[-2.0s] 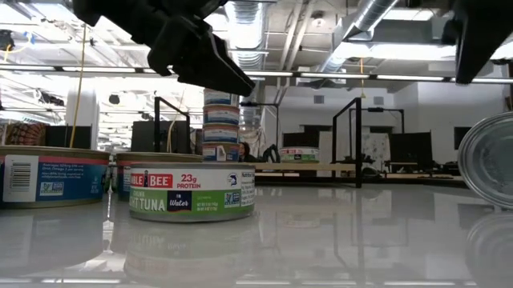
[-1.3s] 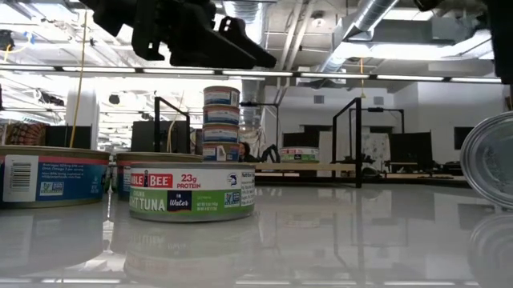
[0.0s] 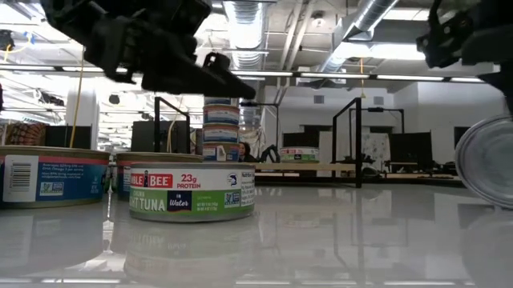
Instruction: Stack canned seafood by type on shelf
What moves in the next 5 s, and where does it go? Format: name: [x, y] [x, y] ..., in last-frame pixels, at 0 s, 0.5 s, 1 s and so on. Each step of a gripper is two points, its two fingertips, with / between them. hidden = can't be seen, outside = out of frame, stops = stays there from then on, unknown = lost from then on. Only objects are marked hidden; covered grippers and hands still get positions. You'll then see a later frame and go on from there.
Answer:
green-label tuna can: [500, 162] [418, 136] [322, 98] [303, 112] [293, 123] [295, 130] [298, 136] [299, 140] stops
green-label tuna can: [192, 191] [192, 191] [192, 191] [192, 191] [192, 191] [192, 191] [192, 191] [192, 191] [192, 191] [192, 191] [224, 189]
robot's left gripper: [253, 94]/[228, 91] [226, 59]/[202, 60] [197, 80]/[170, 67] [178, 106]/[155, 90] [177, 108]/[155, 96] [176, 110]/[155, 100] [176, 110]/[155, 100] [176, 110]/[153, 101] [163, 77]/[112, 65] [172, 64]/[136, 61] [181, 58]/[157, 66]
robot's right gripper: outside [428, 130]/[429, 122] [327, 101]/[328, 88] [302, 117]/[303, 106] [303, 125]/[303, 115] [305, 138]/[306, 127] [305, 135]/[307, 123] [305, 135]/[307, 122] [309, 120]/[311, 119] [234, 50]/[243, 79] [197, 133]/[210, 146]

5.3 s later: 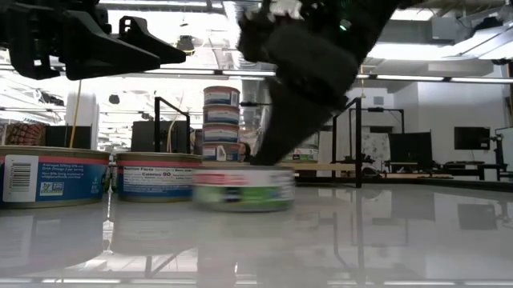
green-label tuna can: [244, 188] [318, 183] [317, 183] [324, 178] [349, 166] [364, 164] [369, 164] [369, 164] [354, 152] [320, 121] [297, 103]
robot's left gripper: [185, 57]/[163, 64] [185, 57]/[161, 63] [184, 57]/[158, 59] [184, 57]/[158, 60] [184, 57]/[158, 60] [184, 55]/[158, 58] [184, 48]/[157, 47] [169, 83]/[133, 74] [155, 81]/[111, 68] [157, 81]/[115, 71] [159, 73]/[117, 62]
robot's right gripper: [265, 178]/[271, 172] [326, 106]/[332, 106] [347, 171]/[357, 171] [338, 160]/[350, 162] [381, 185]/[390, 181] [376, 125]/[380, 126] [345, 124]/[336, 121] [377, 138]/[346, 135] [383, 151]/[364, 150] [344, 120]/[339, 124] [298, 97]/[302, 104]

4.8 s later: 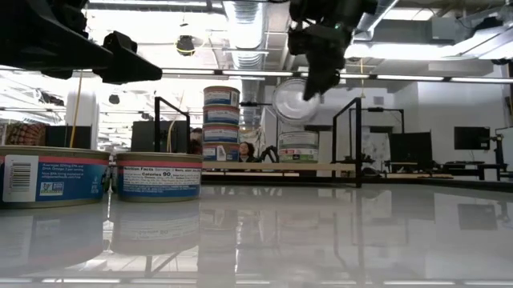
green-label tuna can: [297, 101] [299, 108] [298, 113] [302, 116] [302, 117] [302, 116] [299, 118] [299, 126] stops
robot's left gripper: [159, 74]/[116, 63] [159, 73]/[117, 62] [159, 74]/[117, 62] [159, 74]/[117, 62] [159, 74]/[116, 62] [158, 74]/[116, 62] [159, 74]/[116, 61] [158, 74]/[116, 61] [157, 80]/[114, 70] [161, 82]/[126, 74] [161, 95]/[133, 91]
robot's right gripper: [306, 98]/[308, 103] [303, 101]/[310, 108] [300, 109]/[309, 117] [304, 107]/[313, 116] [301, 105]/[313, 117] [296, 103]/[308, 115] [297, 106]/[309, 116] [301, 110]/[314, 117] [291, 83]/[301, 93] [260, 60]/[265, 74] [249, 55]/[249, 70]

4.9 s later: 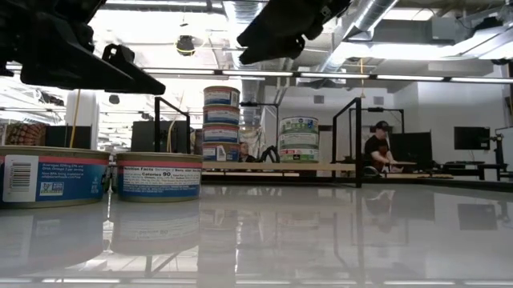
blue and pink salmon can: [159, 177] [159, 177] [173, 177] [235, 178] [250, 178] [259, 178] [265, 178] [265, 178] [270, 177] [270, 171] [268, 161]
robot's left gripper: [163, 89]/[135, 85] [185, 109]/[171, 100] [197, 149]/[177, 159] [273, 138]/[270, 156] [236, 126]/[210, 145] [244, 139]/[230, 160] [257, 137]/[253, 151] [257, 127]/[241, 145] [261, 165]/[254, 183] [263, 174]/[263, 175] [248, 169]/[247, 170]
robot's right gripper: [241, 45]/[242, 61] [293, 131]/[287, 135] [322, 139]/[317, 133] [341, 82]/[342, 76] [355, 91]/[361, 88] [353, 86]/[360, 84] stops

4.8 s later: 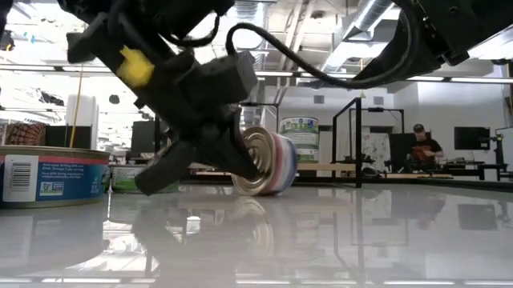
blue and pink salmon can: [264, 162] [274, 161] [274, 161] [269, 161] [261, 162] [252, 162] [232, 149] [205, 84] [225, 31] [226, 43] [228, 55]
robot's left gripper: [255, 175]/[255, 176] [250, 103]/[247, 105] [283, 88]/[273, 88] [288, 101]/[271, 95] [295, 116]/[268, 118] [271, 148]/[243, 152] [244, 164]/[219, 168] [210, 88]/[192, 80] [225, 39]/[227, 32] [230, 70]/[236, 62] [229, 68]/[235, 57]
robot's right gripper: [353, 84]/[361, 83] [354, 85]/[362, 84] [369, 102]/[370, 104] [389, 102]/[389, 106] [387, 94]/[387, 101] [383, 91]/[385, 98] [383, 91]/[385, 98] [382, 89]/[384, 96] stops

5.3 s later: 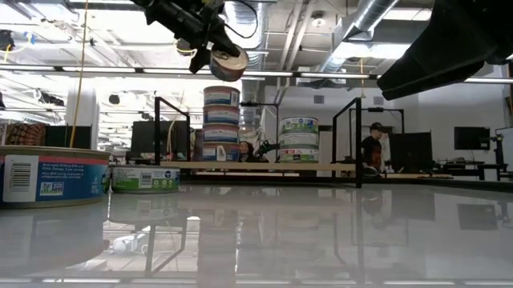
blue and pink salmon can: [228, 62] [235, 70] [234, 72] [231, 73] [228, 73] [227, 72] [225, 71] [227, 72] [232, 72] [233, 72] [228, 75]
robot's left gripper: [233, 66]/[238, 54] [239, 76]/[245, 65] [237, 79]/[242, 67] [232, 86]/[239, 70] [230, 82]/[239, 65] [226, 80]/[231, 70] [227, 77]/[232, 65] [231, 77]/[235, 65] [236, 79]/[240, 67] [233, 84]/[238, 71] [227, 92]/[233, 78]

